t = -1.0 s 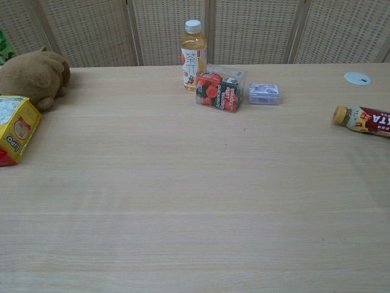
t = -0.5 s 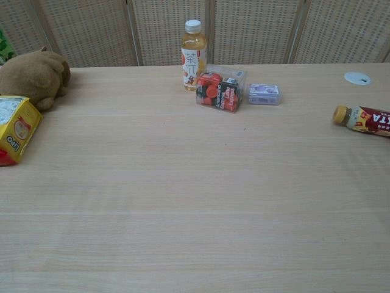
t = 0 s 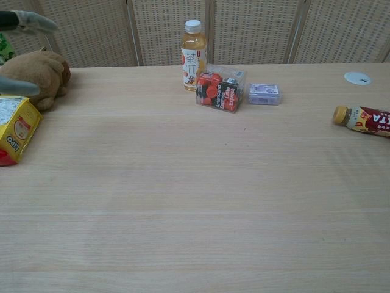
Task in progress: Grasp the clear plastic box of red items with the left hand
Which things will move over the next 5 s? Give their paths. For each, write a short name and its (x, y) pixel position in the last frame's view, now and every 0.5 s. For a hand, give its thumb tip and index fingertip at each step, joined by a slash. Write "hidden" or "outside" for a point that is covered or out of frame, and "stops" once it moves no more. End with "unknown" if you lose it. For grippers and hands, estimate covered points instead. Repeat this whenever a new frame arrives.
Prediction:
clear plastic box of red items: (221, 88) (221, 88) (221, 88) (221, 88) (221, 88) (225, 87) (218, 115) (217, 116) (217, 116) (220, 117) (225, 120)
left robot hand: (38, 90)/(57, 27) (105, 76)/(115, 40) (161, 76)/(164, 47) (195, 82)/(193, 55) (217, 92)/(210, 66) (226, 106)/(219, 79) (201, 117)/(210, 85) (209, 104)/(214, 65) (230, 120)/(237, 77) (223, 136)/(241, 89) (211, 137)/(237, 90)

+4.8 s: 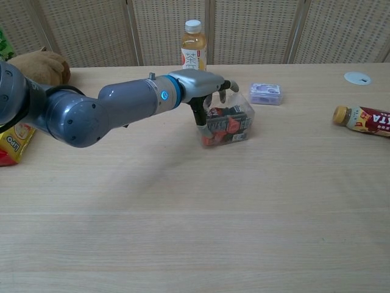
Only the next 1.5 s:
robot's left hand: (215, 118) (214, 81) outside unknown

